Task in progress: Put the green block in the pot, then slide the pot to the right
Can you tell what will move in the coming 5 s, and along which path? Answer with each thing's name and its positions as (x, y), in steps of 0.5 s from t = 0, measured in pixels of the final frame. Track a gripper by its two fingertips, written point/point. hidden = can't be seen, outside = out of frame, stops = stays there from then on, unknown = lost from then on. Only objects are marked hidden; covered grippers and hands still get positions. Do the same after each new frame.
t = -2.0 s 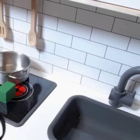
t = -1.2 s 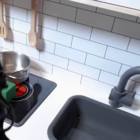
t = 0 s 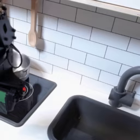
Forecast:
green block: (6, 92) (6, 92) (6, 92) (6, 92) (6, 92) (6, 92) (6, 92) (7, 93) (6, 94) (3, 94) (3, 85)
black robot gripper: (10, 111)/(0, 104) (13, 98)/(0, 92) (10, 89)/(0, 83) (11, 90)/(0, 84) (16, 92)/(0, 86) (17, 97)/(0, 89) (16, 101)/(0, 94) (16, 103)/(0, 96) (13, 104)/(0, 98) (8, 103)/(0, 99) (9, 93)/(0, 89)

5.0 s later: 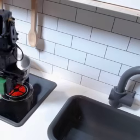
green block: (3, 85) (2, 64) (6, 54) (9, 51) (7, 56) (4, 59) (4, 61) (6, 66) (5, 68) (12, 74) (16, 79)
steel pot: (10, 68) (10, 68) (10, 68) (10, 68) (10, 68) (10, 68) (10, 68) (10, 68) (10, 69) (14, 75) (18, 81)
black robot gripper: (9, 93)/(0, 89) (8, 72)/(0, 68) (13, 61)/(2, 58) (16, 58)/(3, 54) (14, 62)/(2, 59) (11, 66)/(0, 62) (11, 66)/(0, 62) (13, 69)/(0, 63) (14, 74)/(0, 69) (21, 79)/(2, 74) (27, 85)/(8, 79)

